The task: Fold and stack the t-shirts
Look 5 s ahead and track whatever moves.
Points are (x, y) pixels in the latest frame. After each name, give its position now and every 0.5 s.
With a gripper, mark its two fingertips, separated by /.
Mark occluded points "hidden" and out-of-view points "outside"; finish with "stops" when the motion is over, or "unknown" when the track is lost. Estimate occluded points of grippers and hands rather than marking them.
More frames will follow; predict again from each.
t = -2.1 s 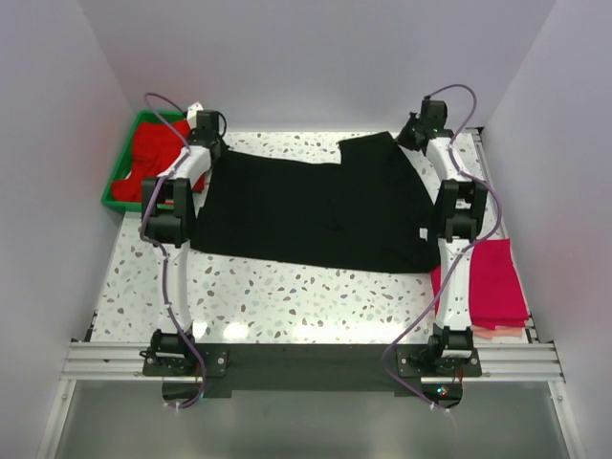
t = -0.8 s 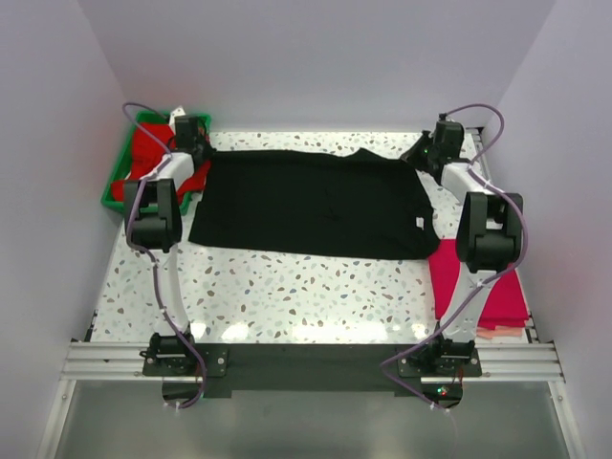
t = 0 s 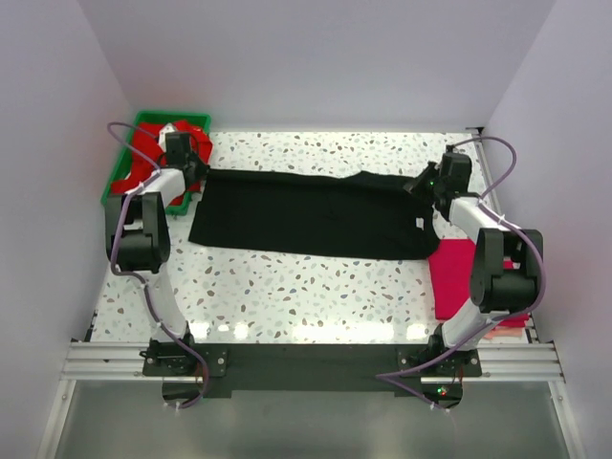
robot's left gripper: (203, 169)/(203, 169) (200, 184)/(200, 184) (199, 197)/(202, 194) (197, 188)/(206, 180) (221, 191)/(229, 184) (224, 191)/(231, 185) (225, 192)/(232, 186) (226, 194)/(233, 188) stops
robot's right gripper: (407, 186)/(407, 186) (407, 199)/(407, 199) (405, 211)/(407, 213) (397, 184)/(409, 192) (364, 163)/(379, 167) (356, 179)/(369, 180) (368, 183)/(369, 184) (367, 182)/(367, 182) (365, 194)/(365, 194) (345, 224)/(345, 224) (333, 224)/(341, 227)

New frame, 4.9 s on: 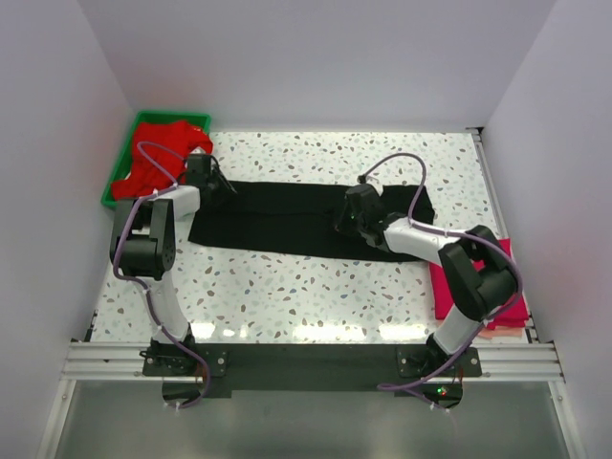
black t-shirt: (315, 220) (315, 220) (315, 220) (318, 222) (322, 225) (325, 228) (325, 228) (328, 236) (318, 239) stops
robot's left gripper: (228, 198)/(235, 192) (230, 198)/(238, 191) (235, 198)/(240, 194) (233, 215)/(237, 211) (269, 255)/(276, 249) (262, 244)/(269, 241) (261, 261)/(263, 261) (289, 287)/(289, 287) (299, 304)/(299, 304) (287, 302)/(296, 300) (275, 311)/(291, 309)
robot's right gripper: (335, 223)/(337, 224) (361, 201)/(378, 209) (383, 206)/(397, 215) (376, 175)/(390, 183) (353, 146)/(372, 154) (363, 149)/(385, 157) (375, 186)/(385, 190) (356, 173)/(367, 175) (309, 176)/(323, 173) (313, 156)/(335, 153) (342, 252)/(363, 252)

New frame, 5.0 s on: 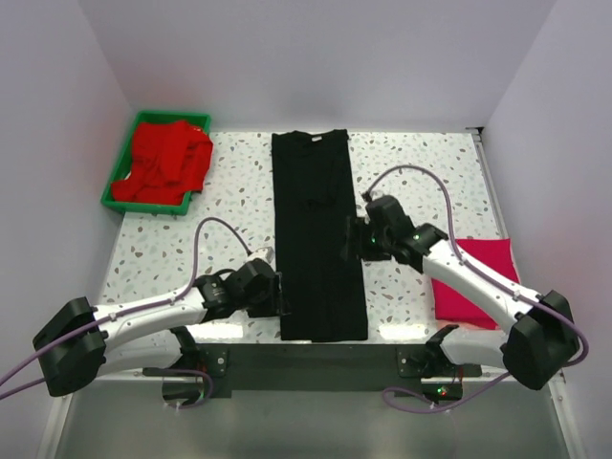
black t-shirt: (318, 239) (318, 239) (318, 239) (317, 241) (316, 242) (315, 230) (314, 212) (314, 204) stops
robot's left gripper: (275, 311)/(291, 309) (277, 322)/(288, 321) (281, 329)/(291, 328) (283, 334)/(283, 334) (278, 338)/(278, 338) (291, 298)/(291, 298) (289, 238)/(289, 238) (283, 214)/(283, 214) (273, 209)/(286, 201) (296, 202)/(296, 202) (293, 196)/(293, 196)
robot's right gripper: (342, 252)/(363, 252) (360, 302)/(379, 303) (358, 328)/(374, 327) (359, 337)/(367, 336) (363, 342)/(364, 342) (352, 302)/(352, 302) (342, 229)/(342, 229) (346, 205)/(347, 205) (348, 193)/(357, 198) (319, 196)/(329, 198) (311, 196)/(316, 197)

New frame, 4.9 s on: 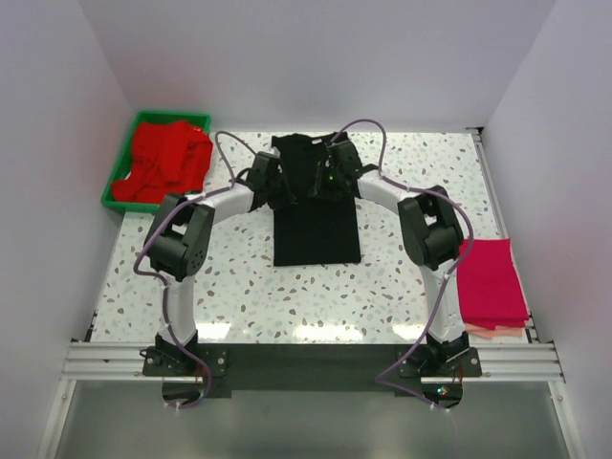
black t-shirt: (315, 200) (315, 200) (315, 200) (315, 200) (315, 200) (314, 209) (312, 217) stops
robot's left gripper: (296, 201)/(296, 201) (288, 197)/(288, 197) (285, 190)/(287, 189) (296, 182)/(297, 182) (296, 204)/(296, 204) (287, 214)/(287, 214) (279, 227)/(279, 227) (278, 227)/(278, 227) (265, 219)/(274, 212) (247, 261)/(259, 253) (250, 280)/(261, 274)
robot's right gripper: (309, 196)/(315, 197) (322, 190)/(326, 192) (327, 176)/(334, 179) (320, 187)/(322, 187) (324, 202)/(325, 203) (326, 212)/(327, 213) (323, 226)/(323, 226) (338, 218)/(339, 219) (349, 214)/(355, 219) (351, 285)/(360, 290) (347, 287)/(356, 293)

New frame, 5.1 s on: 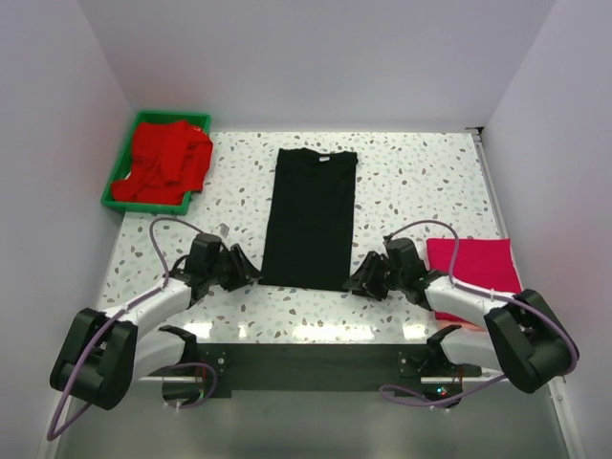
black t-shirt: (310, 221) (310, 221) (314, 231) (319, 245) (318, 225) (319, 210) (317, 194) (317, 193) (314, 204) (312, 215) (310, 225)
robot's left gripper: (253, 281)/(262, 276) (267, 285)/(270, 283) (275, 295)/(275, 295) (282, 310)/(282, 310) (283, 240)/(283, 240) (289, 174)/(289, 174) (275, 174)/(286, 164) (283, 162)/(286, 160) (290, 212)/(290, 212) (286, 227)/(286, 227) (280, 237)/(280, 237)
robot's right gripper: (344, 286)/(352, 292) (343, 287)/(345, 289) (353, 288)/(353, 288) (367, 307)/(367, 307) (359, 249)/(359, 249) (356, 177)/(356, 177) (344, 163)/(359, 172) (337, 181)/(352, 186) (332, 196)/(347, 199) (334, 223)/(350, 226) (354, 227)/(370, 234)

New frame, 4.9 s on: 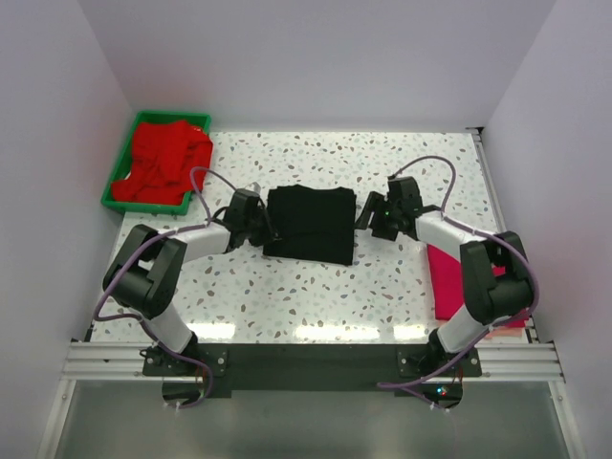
black t-shirt: (310, 225) (310, 225) (308, 223) (328, 221) (376, 217) (429, 209) (458, 210) (484, 216) (489, 224) (481, 277) (480, 281)
robot's left gripper: (280, 237)/(280, 237) (281, 238)/(281, 238) (282, 237)/(282, 237) (277, 216)/(277, 216) (277, 209)/(277, 209) (280, 205)/(280, 205) (281, 203)/(281, 203) (281, 202)/(281, 202) (280, 206)/(280, 206) (284, 225)/(284, 225) (278, 214)/(281, 214)
robot's right gripper: (354, 227)/(371, 233) (336, 224)/(350, 230) (336, 225)/(337, 225) (362, 228)/(363, 228) (412, 221)/(413, 221) (467, 204)/(468, 205) (487, 198)/(487, 198) (503, 196)/(503, 196) (511, 204)/(511, 205) (499, 227)/(527, 261) (449, 227)/(480, 251)

